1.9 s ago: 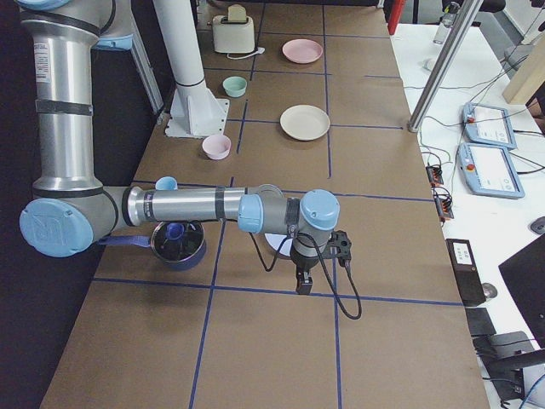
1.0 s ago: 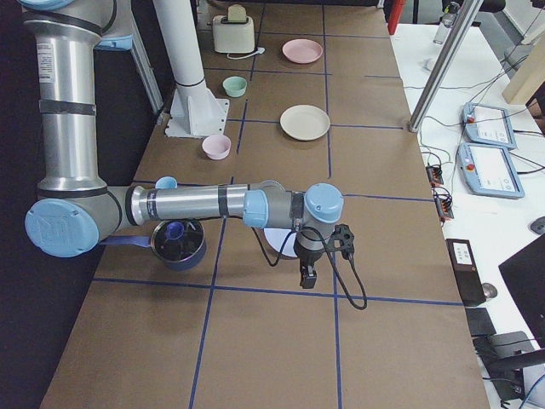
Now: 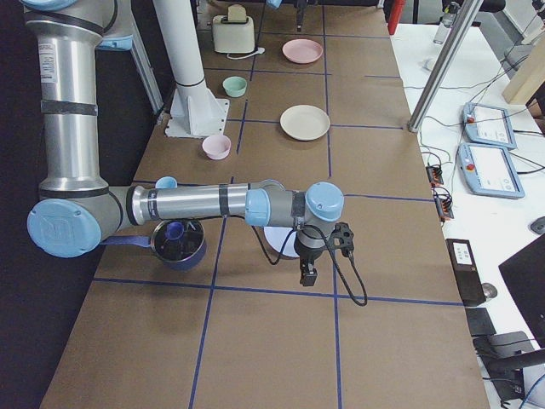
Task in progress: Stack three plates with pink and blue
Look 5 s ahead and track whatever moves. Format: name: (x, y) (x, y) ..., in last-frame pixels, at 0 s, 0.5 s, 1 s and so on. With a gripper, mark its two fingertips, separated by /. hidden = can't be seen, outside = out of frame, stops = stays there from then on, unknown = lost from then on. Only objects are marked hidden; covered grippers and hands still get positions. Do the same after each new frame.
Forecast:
pink plate: (302, 51) (302, 51) (303, 52) (310, 60) (317, 68) (314, 85) (310, 104) (305, 121) stops
robot's left gripper: (299, 26)/(298, 31) (297, 36)/(297, 42) (297, 41)/(297, 43) (300, 42)/(300, 43) (310, 55)/(311, 55) (306, 85)/(306, 86) (299, 100)/(299, 100) (300, 101)/(300, 102) (307, 81)/(308, 86) (321, 42)/(318, 48) (312, 1)/(309, 8)

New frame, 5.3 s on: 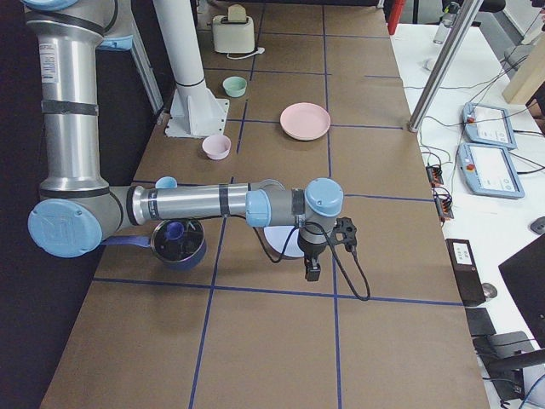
light blue plate: (296, 229) (296, 229) (296, 229) (296, 229) (303, 207) (307, 182) (307, 152) (307, 121) stops
robot's right gripper: (304, 248)/(309, 276) (301, 241)/(300, 267) (293, 240)/(292, 264) (291, 251)/(290, 262) (292, 247)/(292, 248) (309, 196)/(309, 198) (310, 145)/(310, 146) (300, 129)/(300, 130) (300, 129)/(299, 131) (309, 126)/(305, 141) (334, 161)/(335, 180)

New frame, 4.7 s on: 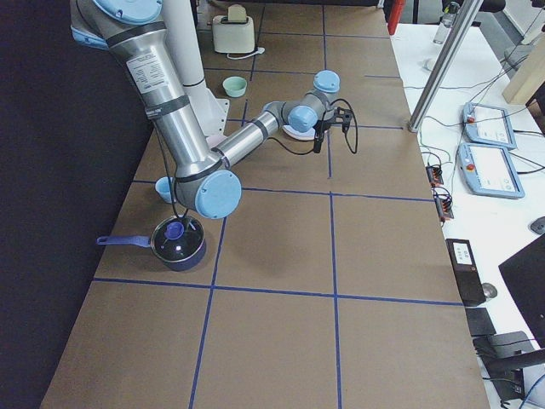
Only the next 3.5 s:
robot's right gripper: (320, 135)/(317, 152) (340, 188)/(345, 210) (315, 246)/(321, 275) (298, 264)/(301, 293) stops

